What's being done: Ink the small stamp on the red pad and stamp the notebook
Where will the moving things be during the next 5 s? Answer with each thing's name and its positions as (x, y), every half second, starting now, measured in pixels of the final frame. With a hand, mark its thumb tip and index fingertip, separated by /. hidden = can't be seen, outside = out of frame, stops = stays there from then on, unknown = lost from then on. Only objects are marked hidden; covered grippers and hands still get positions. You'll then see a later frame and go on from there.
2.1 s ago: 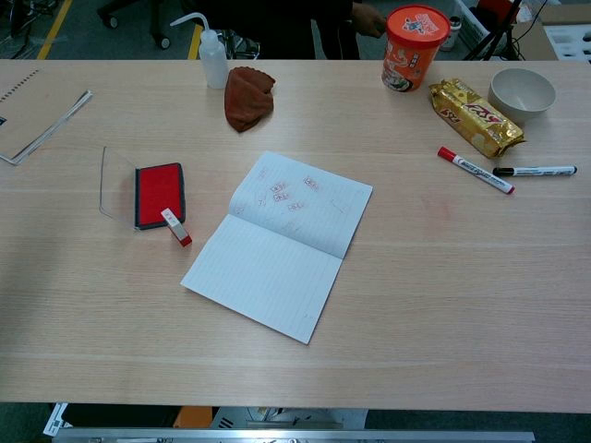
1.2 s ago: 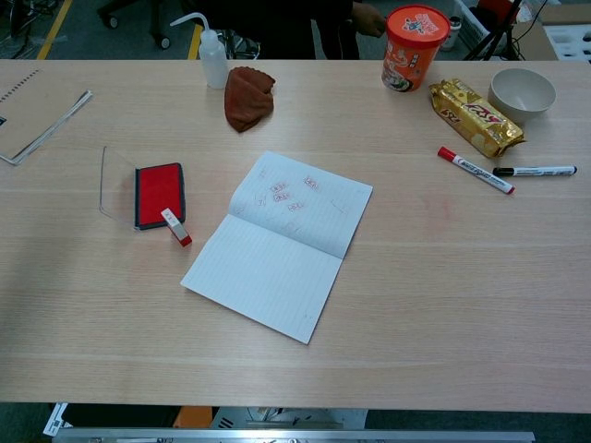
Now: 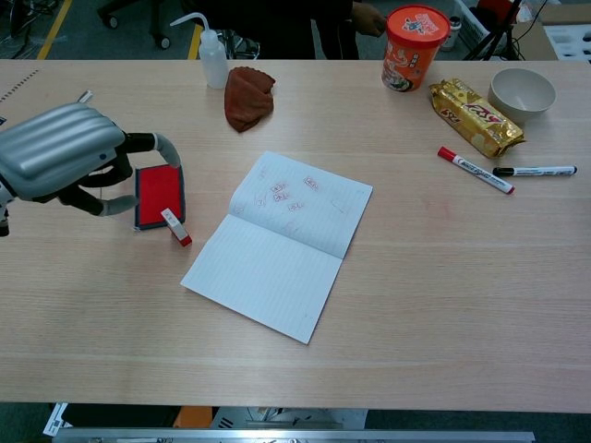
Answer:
small white and red stamp: (176, 228) (176, 228) (176, 228) (176, 228) (176, 228) (175, 229) (174, 231) (174, 234) (174, 234) (173, 224) (168, 190)
left silver robot hand: (136, 200)/(176, 164) (152, 209)/(187, 182) (159, 221)/(191, 197) (161, 228)/(188, 210) (159, 231)/(182, 216) (159, 235)/(180, 221) (161, 235)/(179, 226) (164, 234)/(178, 228) (165, 234)/(179, 230) (165, 222)/(178, 217) (160, 190)/(174, 185)

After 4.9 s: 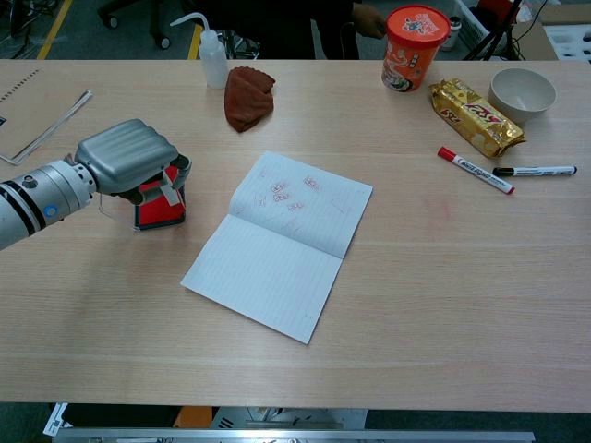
small white and red stamp: (170, 191) (162, 186) (158, 187) (159, 187) (162, 186) (185, 193) (214, 242) (211, 256) (213, 267) (215, 272) (216, 272)
left silver robot hand: (162, 191)/(175, 186) (154, 184)/(166, 179) (151, 186)/(163, 181) (151, 186)/(163, 182) (153, 185)/(165, 181) (173, 190)/(188, 186) (200, 241)/(216, 235) (198, 255)/(214, 250) (201, 266)/(216, 262) (204, 271)/(219, 268) (206, 273)/(221, 270)

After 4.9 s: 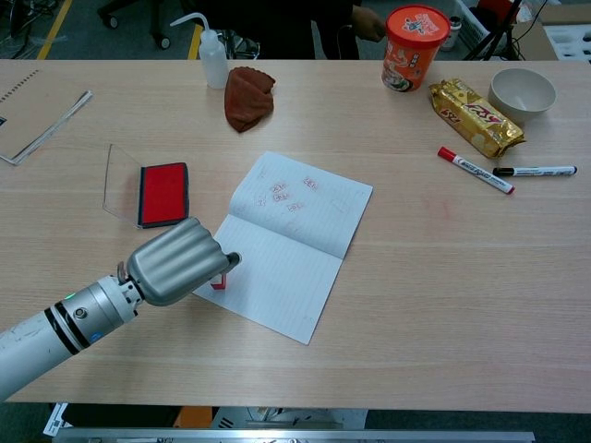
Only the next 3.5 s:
small white and red stamp: (216, 272) (216, 273) (192, 248) (173, 234) (167, 238) stops
left silver robot hand: (206, 273)/(222, 270) (204, 271)/(221, 269) (180, 248)/(196, 243) (161, 235)/(177, 229) (155, 239)/(171, 234) (158, 239)/(178, 231) (137, 217)/(165, 200) (44, 190)/(66, 164)

